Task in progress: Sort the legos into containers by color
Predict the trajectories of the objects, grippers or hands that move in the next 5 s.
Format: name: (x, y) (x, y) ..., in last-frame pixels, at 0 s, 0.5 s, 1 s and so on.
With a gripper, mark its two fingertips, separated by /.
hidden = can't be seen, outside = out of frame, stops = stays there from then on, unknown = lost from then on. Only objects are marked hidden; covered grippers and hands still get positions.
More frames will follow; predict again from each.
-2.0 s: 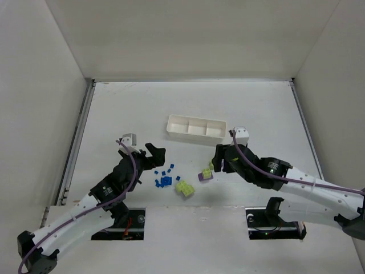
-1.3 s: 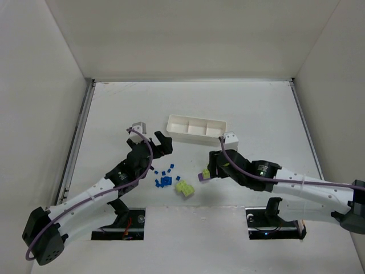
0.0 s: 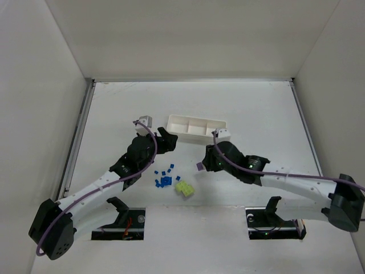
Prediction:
flat purple lego plate: (203, 166) (191, 140) (184, 132) (185, 135) (186, 138) (187, 139) (188, 138) (182, 133) (177, 124) (180, 128) hidden
small lime green lego brick: hidden (197, 139) (192, 132) (193, 135) (194, 137) (195, 138) (197, 138) (202, 134) (205, 137) (206, 139) (202, 134)
small lime green lego piece: hidden (194, 140) (189, 132) (190, 135) (191, 138) (192, 138) (194, 138) (199, 134) (202, 137) (203, 139) (199, 134)
robot's left gripper: (163, 137)/(176, 135) (168, 136)/(177, 132) (176, 137)/(184, 131) (180, 138)/(187, 133) (182, 136)/(185, 134) (185, 137)/(187, 136) (185, 137)/(188, 136) (179, 132)/(182, 131) (174, 118)/(177, 117) (173, 120)/(180, 117) (181, 129)/(190, 126)
robot's right gripper: (203, 161)/(210, 159) (197, 135)/(201, 136) (192, 129)/(194, 131) (192, 131)/(193, 134) (194, 133)/(195, 136) (194, 135)/(196, 137) (196, 134)/(198, 137) (202, 131)/(204, 133) (205, 135)/(207, 137) (206, 137)/(208, 139) (201, 131)/(204, 133)

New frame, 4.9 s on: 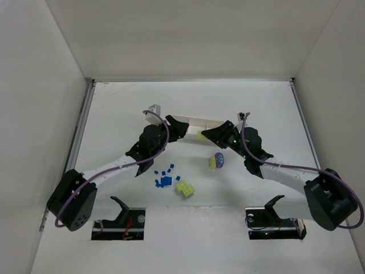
small lime green lego brick: (203, 135) (198, 130) (192, 131) (191, 129) (191, 129) (207, 128) hidden (213, 133) stops
small lime green lego piece: (200, 135) (194, 130) (188, 131) (187, 129) (187, 128) (185, 130) (188, 131) (196, 129) hidden hidden (216, 130)
robot's left gripper: (179, 126)/(187, 123) (185, 134)/(190, 127) (187, 130)/(189, 124) (184, 129)/(185, 124) (184, 128)/(185, 124) (171, 126)/(172, 123) (188, 131)/(192, 130) (192, 130)/(197, 129) (203, 124)/(208, 123) (210, 124)/(217, 123) (207, 123)/(213, 122)
robot's right gripper: (202, 132)/(205, 134) (198, 127)/(199, 129) (190, 127)/(190, 130) (189, 123)/(189, 127) (190, 124)/(189, 127) (202, 125)/(202, 129) (216, 119)/(219, 122) (215, 124)/(221, 126) (226, 122)/(229, 123) (230, 132)/(237, 135) (225, 136)/(227, 137)

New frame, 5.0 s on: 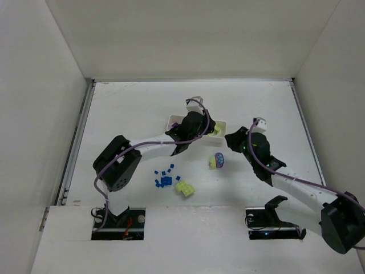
lime green lego brick: (181, 186) (181, 186) (181, 186) (181, 186) (181, 186) (181, 183) (184, 171) (186, 164) (187, 162) (190, 159) (191, 153)
robot's left gripper: (208, 123)/(214, 122) (176, 135)/(181, 135) (164, 141)/(170, 140) (160, 148)/(166, 147) (159, 153)/(166, 152) (160, 157)/(169, 155) (174, 159)/(182, 158) (180, 161)/(187, 160) (183, 161)/(187, 160) (185, 158)/(188, 157) (186, 153)/(188, 152)
robot's right gripper: (226, 135)/(228, 136) (189, 170)/(198, 166) (179, 190)/(193, 179) (179, 193)/(191, 184) (180, 193)/(192, 185) (182, 190)/(191, 184) (186, 175)/(195, 171) (185, 168)/(194, 165) (186, 168)/(194, 164) (189, 165)/(197, 162) (188, 164)/(196, 161)

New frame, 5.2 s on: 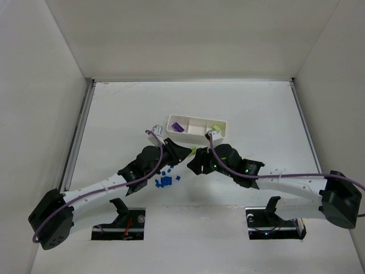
lime green lego brick: (192, 151) (199, 138) (210, 128) (217, 128) hidden (217, 128) (217, 128) hidden hidden (217, 128) hidden
robot's left gripper: (188, 150)/(190, 149) (192, 136)/(194, 135) (208, 125)/(211, 124) (206, 124)/(215, 122) (163, 134)/(173, 130) (150, 150)/(162, 147) (152, 152)/(164, 150) (158, 147)/(164, 146) (163, 145)/(170, 145) (175, 127)/(182, 126) (175, 124)/(182, 123)
robot's right gripper: (188, 164)/(196, 161) (195, 169)/(203, 166) (211, 161)/(219, 160) (220, 149)/(228, 150) (212, 131)/(221, 133) (210, 124)/(225, 126) (208, 125)/(223, 127) (206, 128)/(220, 128) (208, 133)/(221, 133) stops

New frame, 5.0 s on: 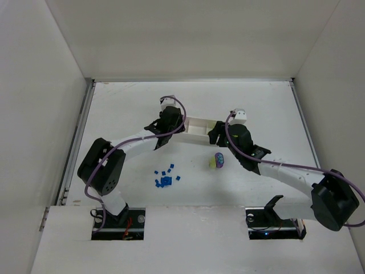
rounded purple lego with blue flower print: (220, 160) (220, 160) (219, 160) (217, 162) (216, 163) (215, 163) (211, 159) (206, 154) (203, 151) stops
narrow lime green lego brick: (213, 163) (213, 163) (213, 163) hidden hidden (208, 164) (205, 160) (200, 153) (197, 150) stops
robot's left gripper: (175, 124)/(182, 123) (171, 124)/(180, 123) (178, 142)/(187, 142) (183, 150)/(192, 149) (185, 151)/(194, 150) (186, 153)/(195, 152) (189, 158)/(198, 155) (192, 155)/(199, 153) (192, 155)/(199, 153) (193, 150)/(199, 149) (193, 149)/(198, 148)
robot's right gripper: (209, 132)/(221, 133) (216, 138)/(222, 138) (213, 162)/(229, 162) (208, 161)/(224, 161) (208, 162)/(223, 162) (207, 161)/(220, 162) (205, 155)/(217, 156) (198, 147)/(208, 150) (197, 145)/(205, 148) stops

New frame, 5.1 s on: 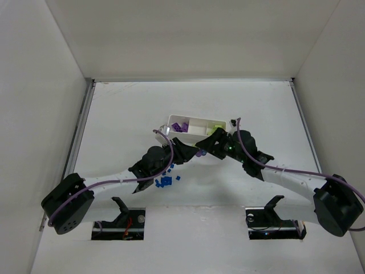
rounded purple lego with blue flower print: (201, 151) (193, 143) (185, 135) (183, 135) (184, 138) (183, 124) (180, 120) (177, 125) hidden hidden hidden
narrow lime green lego brick: (195, 148) (187, 140) (178, 133) (177, 133) (176, 134) (162, 131) (161, 133) (171, 134) (198, 131) (213, 130) (217, 132)
robot's left gripper: (193, 149)/(198, 148) (187, 146)/(191, 145) (176, 138)/(177, 136) (175, 138)/(175, 135) (173, 138)/(174, 136) (156, 134)/(157, 131) (157, 138)/(159, 135) (161, 141)/(164, 138) (194, 131)/(199, 130) (211, 126)/(217, 126) (214, 124)/(220, 125)
robot's right gripper: (196, 144)/(204, 149) (196, 141)/(204, 147) (195, 130)/(199, 134) (185, 132)/(186, 135) (184, 132)/(184, 135) (185, 124)/(187, 126) (180, 117)/(185, 118) (177, 120)/(186, 122) (217, 123)/(219, 124) (232, 129)/(239, 133) (234, 127)/(242, 131)

